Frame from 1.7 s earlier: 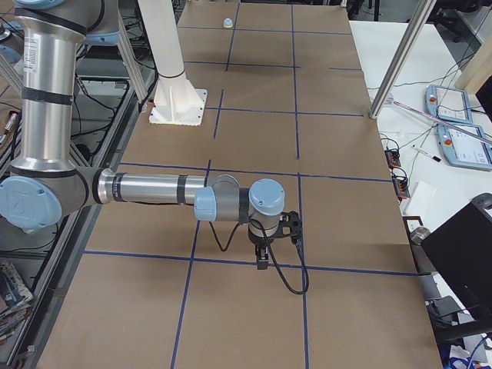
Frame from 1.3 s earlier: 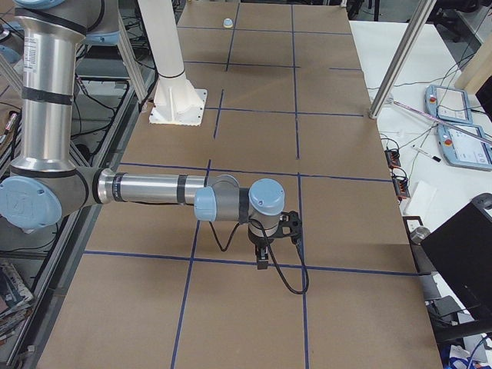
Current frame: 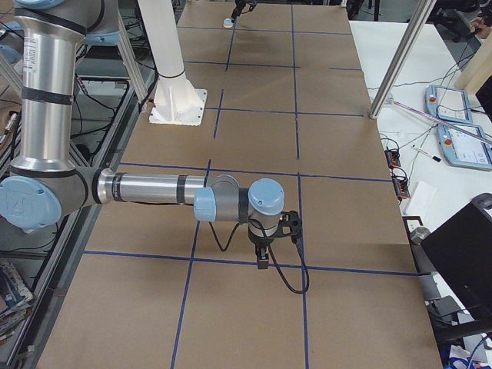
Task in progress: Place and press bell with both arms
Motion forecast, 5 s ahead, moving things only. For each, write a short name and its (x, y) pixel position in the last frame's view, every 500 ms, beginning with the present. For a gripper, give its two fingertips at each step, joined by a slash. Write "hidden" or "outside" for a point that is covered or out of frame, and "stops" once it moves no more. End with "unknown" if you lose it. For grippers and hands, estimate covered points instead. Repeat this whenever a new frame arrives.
small white bell: (228, 23) (228, 23) (228, 23) (228, 23) (237, 21) (246, 18) (261, 31) (279, 51) (289, 74) (284, 102) (285, 105)
left gripper: (233, 22)/(232, 21) (229, 24)/(229, 22) (227, 25)/(228, 22) (226, 25)/(227, 22) (235, 23)/(236, 20) (243, 21)/(245, 18) (259, 34)/(261, 31) (279, 54)/(280, 50) (290, 77)/(290, 72) (285, 106)/(284, 101) (288, 105)/(288, 100)

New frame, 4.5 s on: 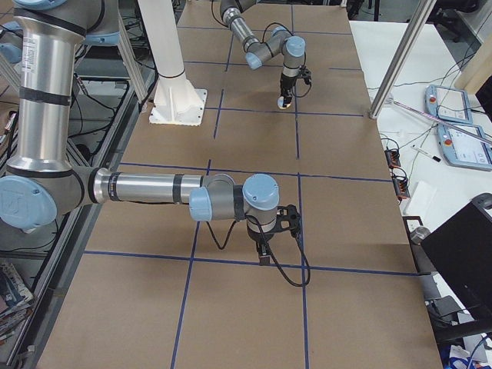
left gripper: (285, 106)/(284, 101) (288, 105)/(288, 100) (291, 105)/(291, 100) (294, 104)/(294, 99) (291, 72)/(291, 69) (288, 41)/(288, 38) (286, 20)/(286, 18) outside outside outside outside
right gripper: (264, 264)/(264, 259) (265, 264)/(265, 258) (266, 263)/(266, 258) (267, 262)/(267, 257) (276, 224)/(277, 220) (285, 186)/(287, 184) (288, 153)/(291, 152) (279, 130)/(282, 129) (271, 107)/(273, 107) (274, 100)/(276, 100) (283, 102)/(284, 102)

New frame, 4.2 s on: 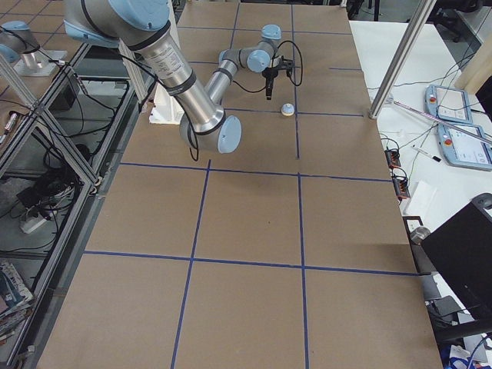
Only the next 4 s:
right gripper: (268, 99)/(270, 99) (277, 101)/(278, 101) (286, 103)/(287, 103) (290, 105)/(292, 105) (293, 103)/(295, 102) (299, 99)/(301, 98) (304, 108)/(306, 107) (305, 143)/(310, 140) (306, 177)/(313, 174)

